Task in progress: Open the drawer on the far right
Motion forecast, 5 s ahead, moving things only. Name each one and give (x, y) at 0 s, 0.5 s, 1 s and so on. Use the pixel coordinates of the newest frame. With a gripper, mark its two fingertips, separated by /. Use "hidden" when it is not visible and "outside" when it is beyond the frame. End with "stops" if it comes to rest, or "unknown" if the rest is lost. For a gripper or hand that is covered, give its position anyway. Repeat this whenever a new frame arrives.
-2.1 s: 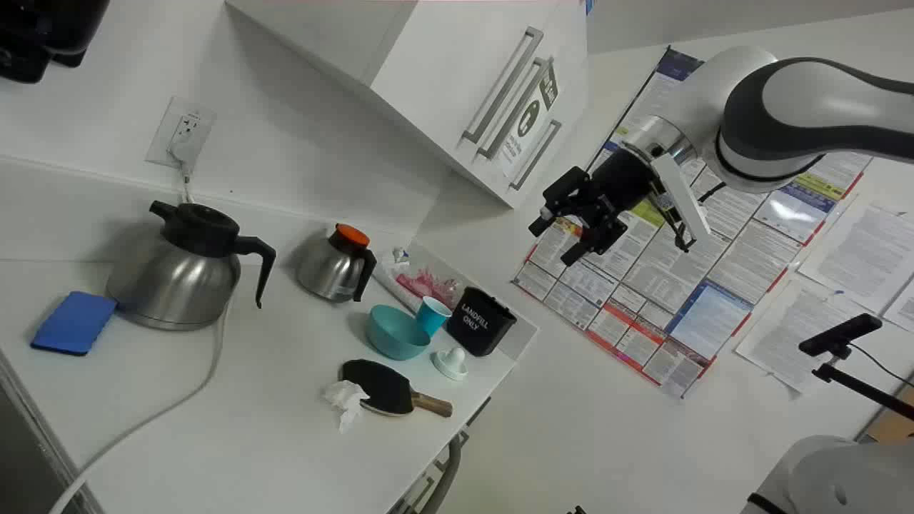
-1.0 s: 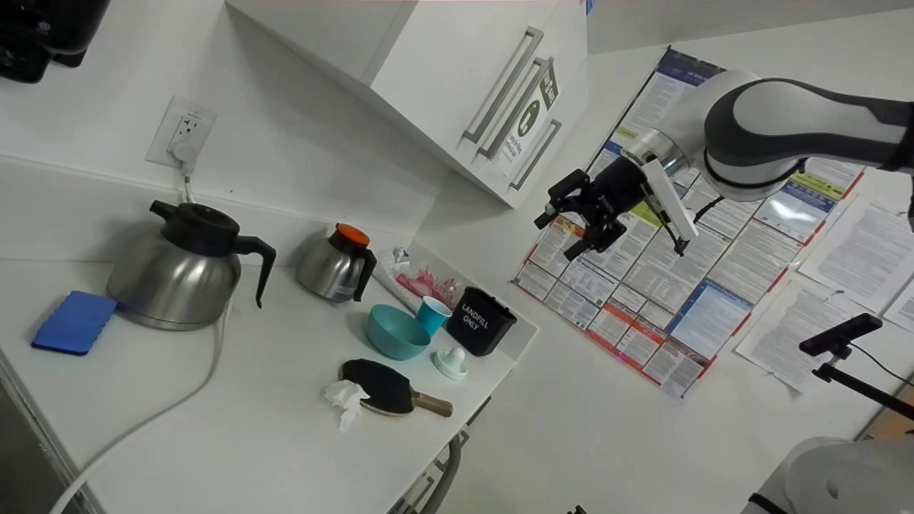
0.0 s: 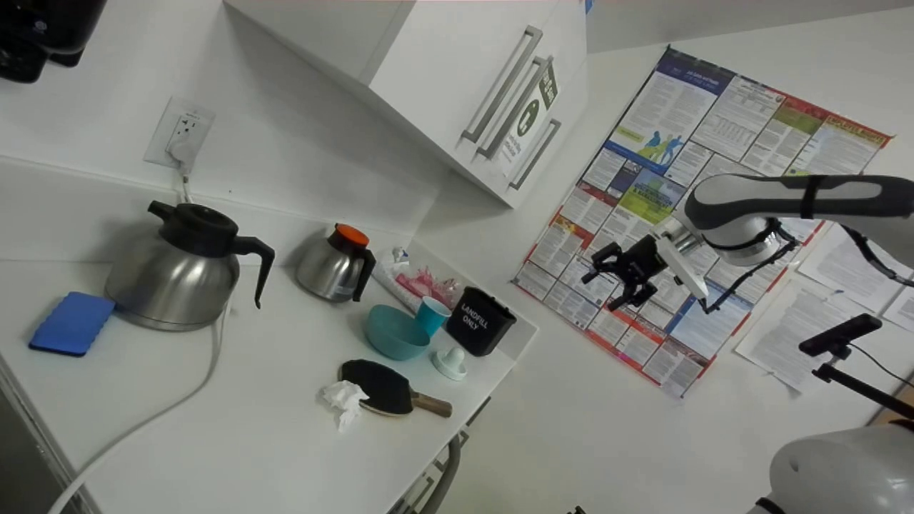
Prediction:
gripper: (607, 306)/(583, 281) (607, 308)/(583, 283) (606, 317)/(585, 292) (602, 349)/(585, 321) (586, 366)/(577, 337) (573, 394)/(565, 365) (570, 396)/(561, 367) (555, 407)/(548, 378) (542, 421)/(541, 392) (539, 428)/(544, 399) (536, 431)/(541, 402)

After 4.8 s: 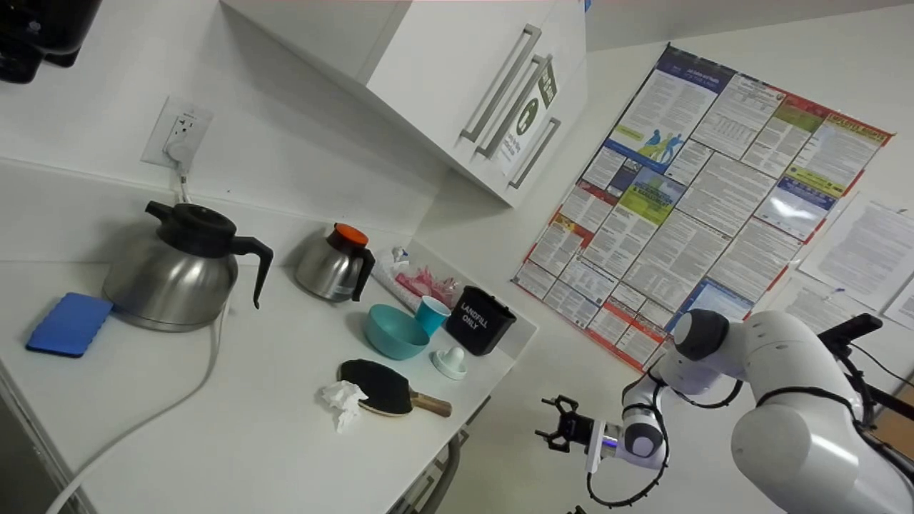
white-fronted wooden drawer: (473, 414) (473, 414) (473, 414) (473, 414) (473, 414) (473, 414) (473, 414) (474, 415) (476, 417) (481, 424) (488, 432)
gripper: (536, 432)/(541, 403) (523, 436)/(530, 407) (489, 445)/(499, 417) (482, 439)/(493, 414) (479, 429)/(492, 405) (473, 417)/(484, 396) (471, 415)/(476, 407) (472, 415)/(473, 411) (476, 419)/(478, 415) (490, 431)/(493, 427) (502, 441)/(505, 437)

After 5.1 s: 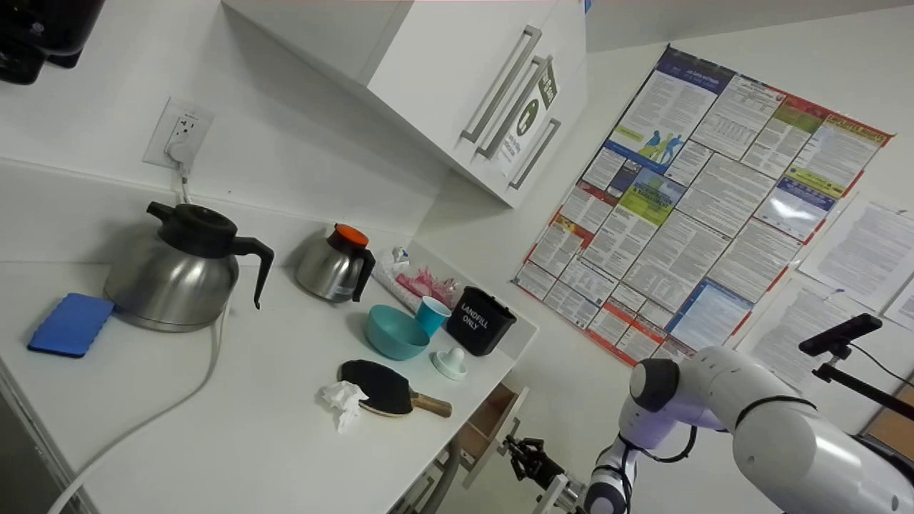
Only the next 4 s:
white-fronted wooden drawer: (488, 433) (494, 438) (499, 443) (506, 449) (513, 455) stops
gripper: (504, 442)/(506, 438) (516, 453)/(519, 449) (527, 462)/(529, 457) (541, 474)/(544, 470) (556, 486)/(558, 482) (561, 488)/(565, 479) (569, 489)/(579, 465) (586, 494)/(590, 463) (604, 485)/(597, 452)

